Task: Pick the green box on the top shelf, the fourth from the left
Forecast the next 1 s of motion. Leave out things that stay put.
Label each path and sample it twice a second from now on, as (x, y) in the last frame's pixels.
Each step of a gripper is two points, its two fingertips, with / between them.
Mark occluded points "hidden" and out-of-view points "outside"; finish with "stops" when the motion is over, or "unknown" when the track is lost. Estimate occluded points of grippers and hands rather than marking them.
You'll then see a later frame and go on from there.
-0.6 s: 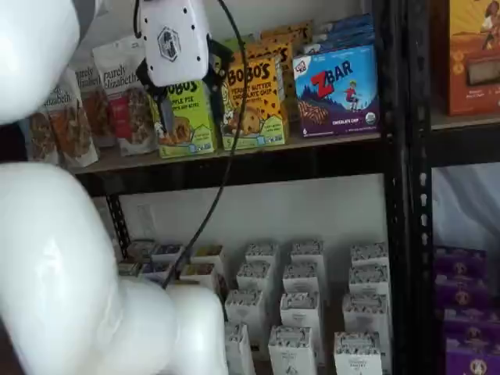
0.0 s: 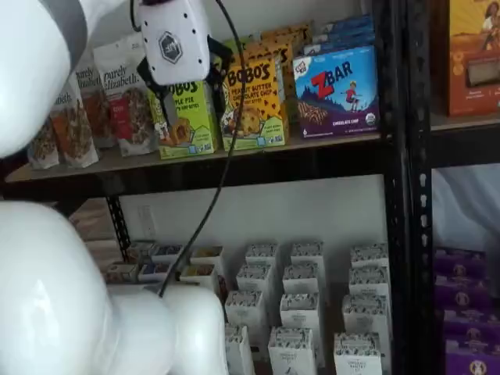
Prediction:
white gripper with black fingers: (170, 129)/(221, 117) (163, 123)/(213, 115) (151, 116)/(196, 109)

